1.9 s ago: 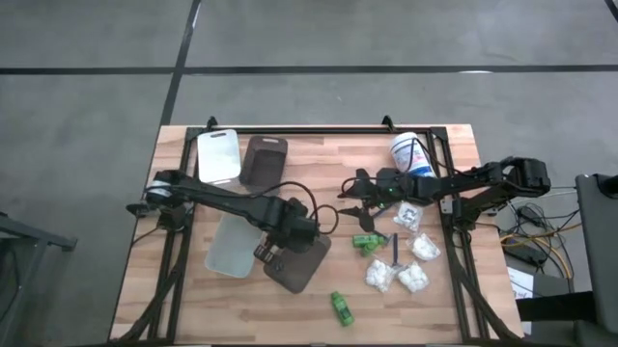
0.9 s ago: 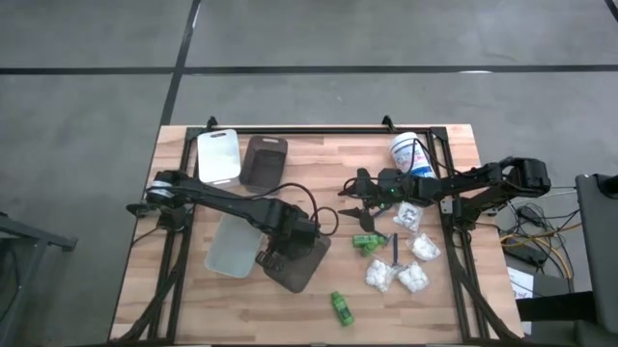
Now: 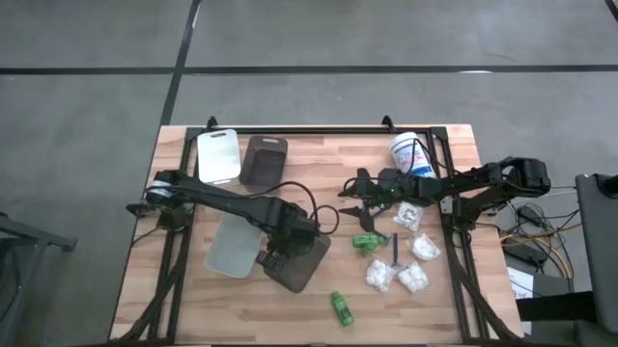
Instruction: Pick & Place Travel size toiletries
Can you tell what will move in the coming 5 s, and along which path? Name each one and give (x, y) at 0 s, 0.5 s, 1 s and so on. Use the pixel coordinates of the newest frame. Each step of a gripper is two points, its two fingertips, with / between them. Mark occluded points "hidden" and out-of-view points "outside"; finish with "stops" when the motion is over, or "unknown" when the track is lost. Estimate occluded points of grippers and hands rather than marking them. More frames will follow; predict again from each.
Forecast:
robot's left gripper: (286, 244)/(284, 247) (281, 239)/(279, 242) (277, 235)/(276, 238) (272, 228)/(270, 232) (266, 226)/(266, 230) (264, 226)/(263, 230) stops
robot's right gripper: (338, 210)/(338, 197) (338, 210)/(338, 197) (338, 211)/(338, 197) (338, 210)/(337, 197) (337, 215)/(335, 204) (339, 239)/(335, 229) (362, 265)/(359, 255) (368, 254)/(366, 246) (366, 251)/(365, 241) (367, 253)/(363, 234) (374, 251)/(370, 235)

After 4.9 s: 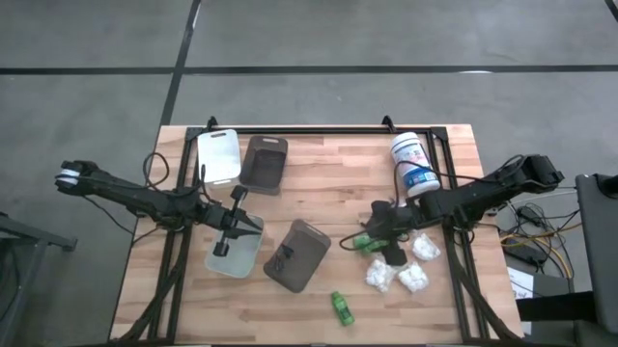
small green bottle: (372, 246) (371, 245) (371, 245) (371, 245) (365, 237) (352, 215) (334, 202) (310, 203) (302, 201) (300, 202) (293, 199)
robot's left gripper: (263, 230)/(261, 233) (263, 230)/(261, 233) (263, 229)/(262, 233) (263, 229)/(262, 233) (262, 227)/(260, 231) (265, 212)/(265, 216) (275, 206)/(275, 211) (293, 205)/(294, 214) (295, 194)/(298, 204) (298, 196)/(301, 205) (300, 198)/(302, 205)
robot's right gripper: (373, 251)/(369, 235) (375, 252)/(371, 238) (371, 255)/(366, 242) (369, 251)/(367, 246) (365, 248)/(363, 243) (351, 217)/(350, 211) (331, 207)/(330, 202) (308, 209)/(307, 203) (302, 207)/(301, 202) (299, 211)/(298, 205) (299, 212)/(298, 206)

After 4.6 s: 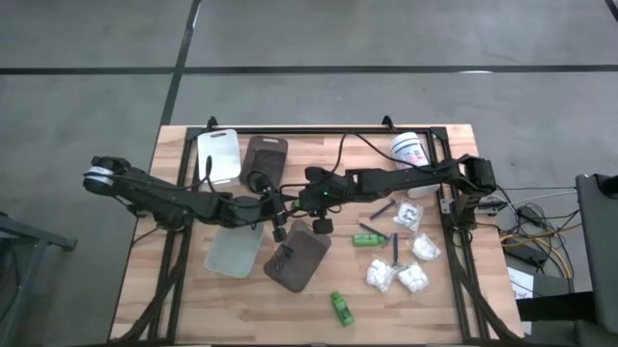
small green bottle: (300, 202) (291, 198) (281, 193) (267, 176) (261, 156) stops
robot's left gripper: (299, 196)/(302, 205) (300, 198)/(302, 205) (293, 194)/(295, 201) (264, 172)/(268, 177) (256, 146)/(261, 149) (264, 141)/(269, 144) (263, 141)/(269, 144) (262, 143)/(267, 146) stops
robot's right gripper: (299, 211)/(298, 205) (299, 212)/(299, 206) (313, 212)/(311, 200) (329, 208)/(328, 194) (343, 208)/(344, 192) (350, 211)/(351, 195) stops

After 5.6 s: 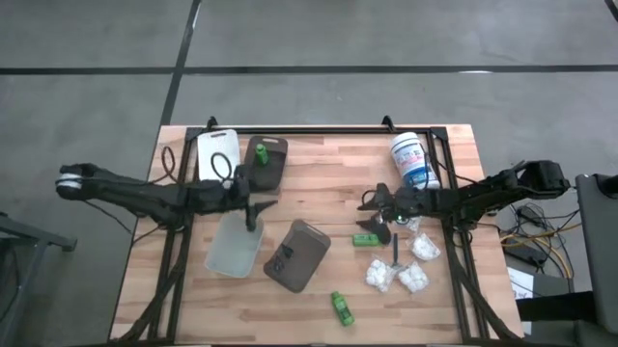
small green bottle: (369, 240) (369, 240) (369, 240) (369, 240) (369, 240) (356, 242) (344, 245) (331, 247) stops
robot's left gripper: (275, 187)/(278, 199) (278, 211)/(278, 224) (280, 213)/(281, 226) (282, 216)/(282, 228) (282, 217)/(283, 229) (285, 217)/(286, 229) (299, 221)/(299, 235) (326, 225)/(326, 239) (335, 228)/(335, 242) (335, 231)/(335, 246) (336, 234)/(336, 248)
robot's right gripper: (356, 223)/(357, 211) (360, 238)/(360, 225) (357, 246)/(356, 232) (357, 249)/(357, 236) (356, 248)/(354, 239) (337, 246)/(334, 235) (334, 256)/(328, 244) (329, 256)/(323, 243) stops

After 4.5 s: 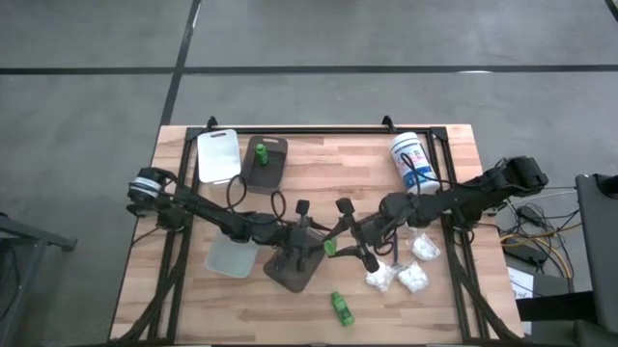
small green bottle: (329, 247) (328, 244) (327, 242) (321, 236) (298, 218) (283, 195) (272, 171) (261, 166) (259, 160) (261, 159) hidden
robot's left gripper: (335, 231)/(335, 246) (336, 234)/(336, 248) (336, 237)/(335, 245) (313, 231)/(312, 239) (284, 211)/(284, 219) (271, 189)/(272, 196) (256, 169)/(259, 174) (246, 166)/(250, 171) stops
robot's right gripper: (328, 255)/(322, 242) (328, 255)/(323, 242) (328, 256)/(322, 243) (331, 253)/(323, 236) (333, 242)/(327, 221) (338, 242)/(332, 221) (340, 241)/(335, 224) stops

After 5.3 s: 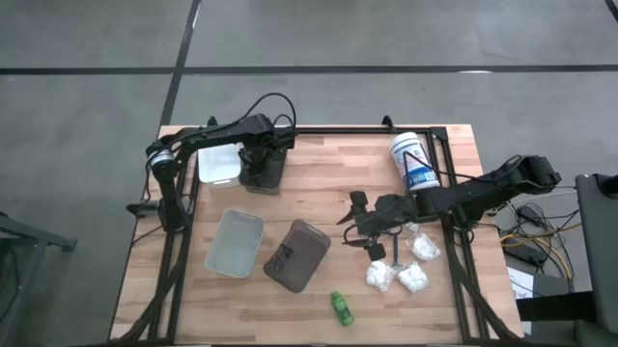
robot's left gripper: (246, 166)/(249, 171) (249, 164)/(252, 171) (248, 164)/(251, 171) (245, 153)/(248, 160) (245, 145)/(249, 152) (257, 167)/(260, 175) (271, 198)/(271, 208) (279, 225)/(277, 235) (284, 231)/(284, 241) stops
robot's right gripper: (342, 243)/(337, 226) (342, 242)/(338, 227) (343, 243)/(337, 226) (343, 244)/(337, 225) (344, 244)/(339, 225) (350, 243)/(346, 228) (367, 237)/(366, 224) (376, 237)/(375, 225) (378, 237)/(377, 227) (378, 236)/(378, 235) (370, 236)/(370, 235)

